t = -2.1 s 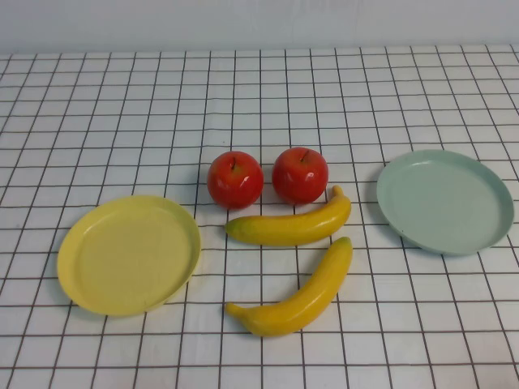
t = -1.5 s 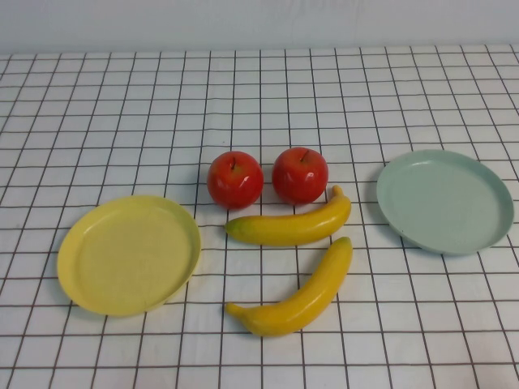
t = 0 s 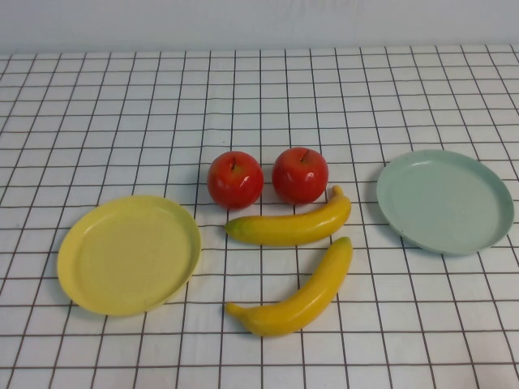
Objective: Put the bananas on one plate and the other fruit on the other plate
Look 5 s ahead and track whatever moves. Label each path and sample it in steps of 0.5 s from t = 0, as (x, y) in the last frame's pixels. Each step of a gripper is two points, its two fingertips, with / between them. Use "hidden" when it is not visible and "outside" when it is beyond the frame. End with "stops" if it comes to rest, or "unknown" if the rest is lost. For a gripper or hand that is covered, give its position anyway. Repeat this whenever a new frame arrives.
red apple: (235, 180) (235, 180) (235, 180) (235, 180) (235, 180) (235, 180) (235, 179) (236, 176) (232, 172) (179, 196) (114, 226)
robot's left gripper: outside outside outside (14, 268)/(14, 268) (77, 235)/(93, 240) (167, 158)/(216, 176) (205, 159)/(247, 177) (216, 162)/(255, 181) (218, 160)/(254, 177) (161, 164)/(204, 180) (70, 232)/(118, 240)

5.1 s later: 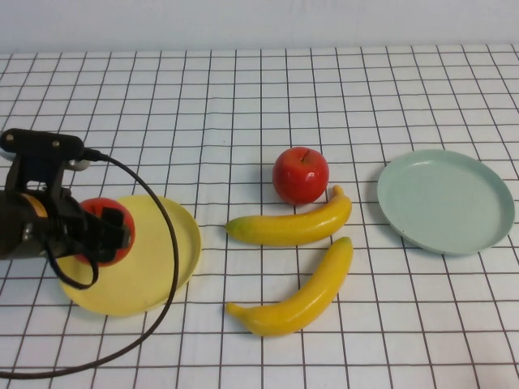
red apple: (101, 232) (93, 222) (85, 212) (93, 215) (126, 238) (115, 262) (116, 261) stops
robot's left gripper: (71, 227)/(119, 236) (82, 240)/(132, 247) (47, 188)/(107, 197) (59, 210)/(116, 219) (94, 239)/(146, 251) (72, 265)/(126, 270) (90, 215)/(144, 233) (164, 126)/(215, 151) (271, 115)/(309, 140) (285, 147)/(318, 173) (285, 156)/(317, 182)

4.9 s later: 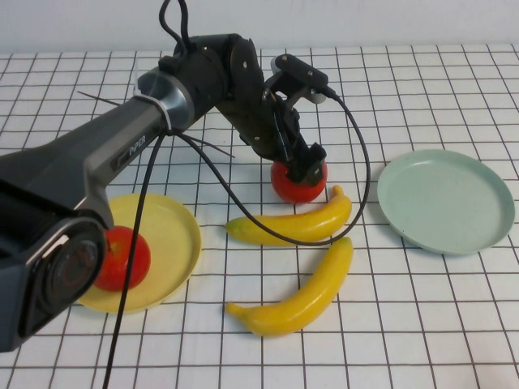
red apple: (298, 175) (279, 168) (230, 149) (149, 204) (153, 219) (158, 213) (161, 210) (166, 217) stops
robot's left gripper: (285, 156)/(317, 182) (285, 159)/(313, 182) (213, 126)/(246, 150) (132, 182)/(170, 201) (124, 202)/(169, 216) (101, 165)/(151, 182) (120, 146)/(131, 150) (70, 207)/(70, 207) (14, 267)/(14, 268) outside outside

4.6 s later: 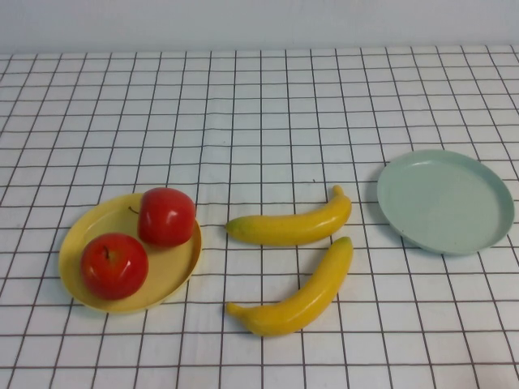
yellow banana: (298, 300) (298, 300) (298, 300) (298, 300) (298, 300) (298, 300) (298, 300) (299, 298) (324, 278) (442, 182) (485, 197)
robot's right gripper: outside outside outside outside outside (487, 296)/(487, 296) (353, 317)/(353, 303) (303, 341)/(280, 285) (282, 302)/(276, 274) (393, 173)/(416, 160) (448, 187)/(471, 182)

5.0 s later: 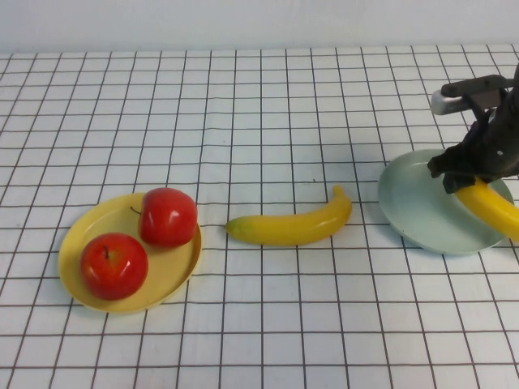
yellow banana: (485, 197) (475, 195) (464, 193) (462, 192) (462, 192) (463, 192) (464, 193) (461, 192) stops
yellow banana: (294, 224) (294, 224) (294, 224) (297, 222) (302, 220) (359, 206) (431, 199) (426, 207) (423, 212) stops
robot's right gripper: (448, 187)/(471, 182) (404, 143)/(439, 134) (276, 225)/(281, 190) (276, 248)/(273, 212) (291, 237)/(292, 216) (342, 152)/(359, 139) (399, 191)/(420, 186) (390, 179)/(414, 175) (399, 62)/(400, 62) (502, 183)/(502, 183) outside

